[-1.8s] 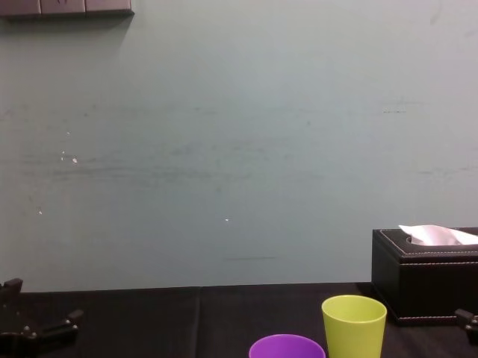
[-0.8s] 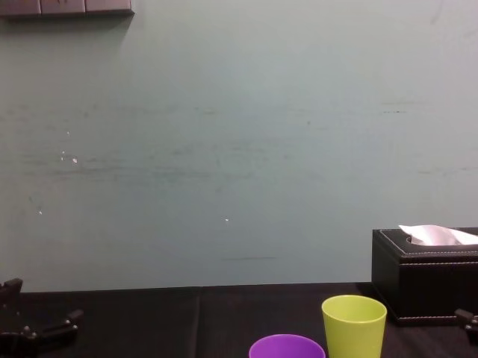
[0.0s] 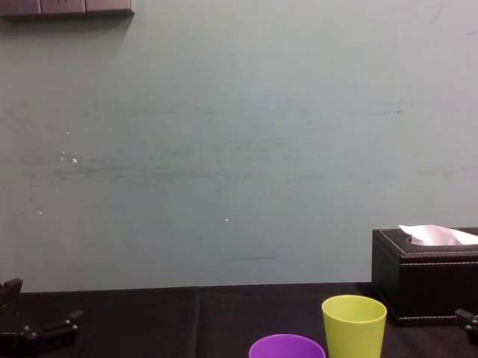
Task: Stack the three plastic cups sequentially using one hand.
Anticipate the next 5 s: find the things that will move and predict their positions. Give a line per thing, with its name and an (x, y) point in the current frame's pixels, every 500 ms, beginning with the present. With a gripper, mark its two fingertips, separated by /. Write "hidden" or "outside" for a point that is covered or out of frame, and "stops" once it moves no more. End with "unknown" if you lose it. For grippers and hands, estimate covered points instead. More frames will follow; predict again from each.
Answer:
right gripper: (458, 316)/(477, 287) (468, 307)/(477, 278) outside outside outside outside outside outside outside outside outside

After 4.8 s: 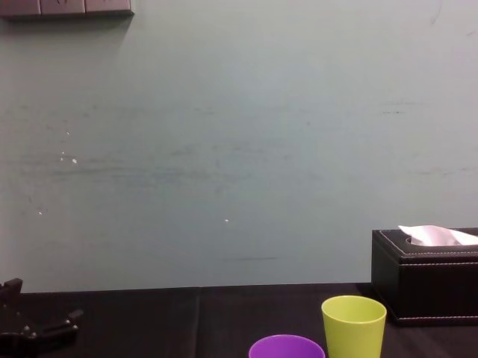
blue plastic cup: hidden hidden (432, 338) (388, 310) (335, 281) (291, 280) (281, 298) (284, 305) (285, 321) (286, 336) (287, 343)
right gripper: outside outside (400, 357)/(445, 329) (355, 318)/(399, 287) (301, 279)/(344, 245) (258, 278)/(301, 243) (248, 299)/(290, 261) (252, 308)/(294, 270) (252, 314)/(294, 273) (253, 320)/(295, 277) (275, 317)/(318, 275)

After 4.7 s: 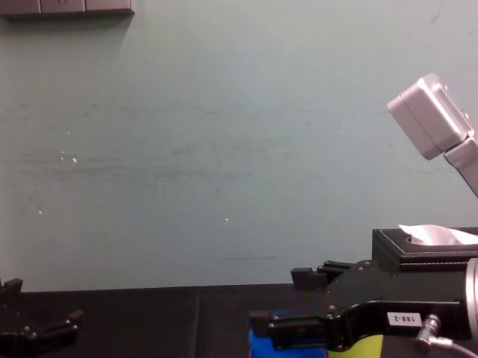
right gripper: (253, 323)/(295, 278) (290, 313)/(333, 272) (326, 304)/(371, 266) (359, 304)/(404, 270) (376, 345)/(421, 312) (373, 357)/(418, 331) (366, 357)/(411, 337) (357, 357)/(401, 334) (347, 357)/(389, 327) (340, 350)/(379, 321) (331, 349)/(371, 319)

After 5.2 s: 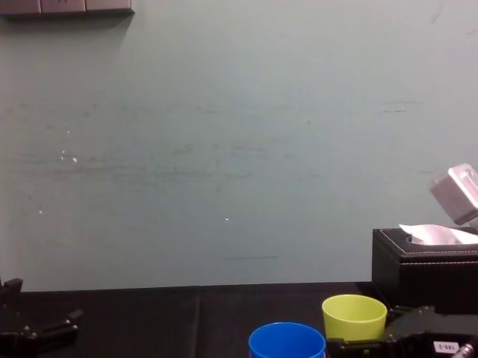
blue plastic cup: (287, 346) (287, 346) (287, 346) (287, 346) (287, 346) (287, 346) (287, 346) (287, 346) (297, 347) (290, 346) (292, 346)
yellow-green plastic cup: (354, 331) (355, 331) (356, 329) (357, 328) (360, 314) (359, 271) (358, 228) (305, 236) (292, 259) (288, 272) (288, 276)
right gripper: (328, 349)/(367, 318) (324, 344)/(362, 317) (322, 340)/(359, 317) (325, 338)/(361, 316) (331, 320)/(366, 298) (326, 274)/(364, 252) (322, 227)/(363, 205) (268, 237)/(311, 210) (255, 262)/(299, 232) (250, 276)/(294, 246) (251, 280)/(294, 249)

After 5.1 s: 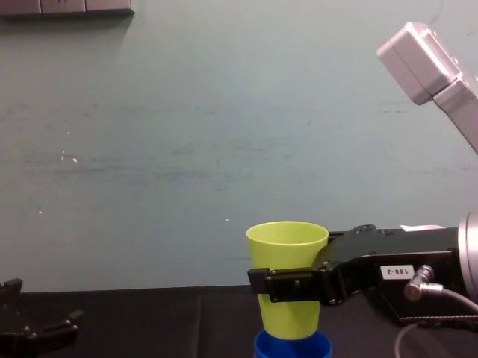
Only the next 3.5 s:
yellow-green plastic cup: (288, 277) (287, 281) (287, 290) (286, 299) (288, 317) (289, 336) (290, 339) (290, 339)
right gripper: (251, 280)/(294, 250) (249, 285)/(293, 254) (249, 294)/(292, 263) (249, 304)/(291, 272) (248, 308)/(292, 272) (246, 309)/(293, 270) (286, 289)/(335, 253) (363, 301)/(413, 269)

